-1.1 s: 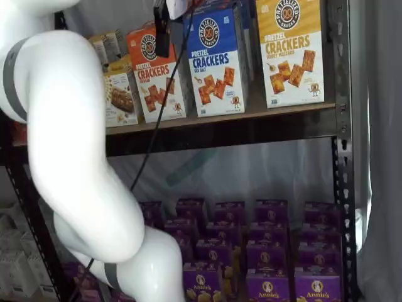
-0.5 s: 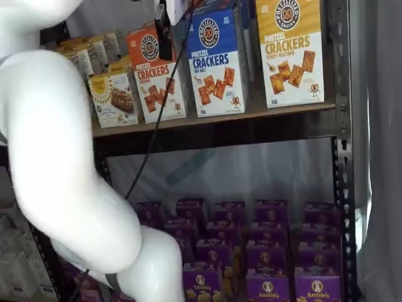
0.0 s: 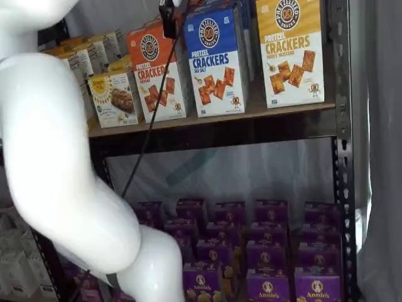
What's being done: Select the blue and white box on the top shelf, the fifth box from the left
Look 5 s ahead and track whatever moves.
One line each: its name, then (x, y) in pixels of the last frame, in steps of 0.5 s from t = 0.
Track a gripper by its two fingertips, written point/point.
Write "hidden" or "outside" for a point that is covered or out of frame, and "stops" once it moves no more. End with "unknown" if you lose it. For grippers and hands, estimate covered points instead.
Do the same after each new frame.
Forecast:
blue and white pretzel cracker box: (215, 62) (215, 62) (215, 62) (215, 62) (215, 62) (215, 62) (214, 62) (214, 62) (214, 62) (207, 62) (203, 66)
robot gripper: (170, 38)/(177, 34) (185, 21)/(191, 18) (198, 21)/(203, 18) (203, 26)/(209, 22) (204, 34)/(210, 29) (205, 40)/(210, 35) (204, 44)/(210, 39) (204, 44)/(209, 39) (204, 44)/(209, 40) (198, 42)/(202, 37) (192, 44)/(197, 40)

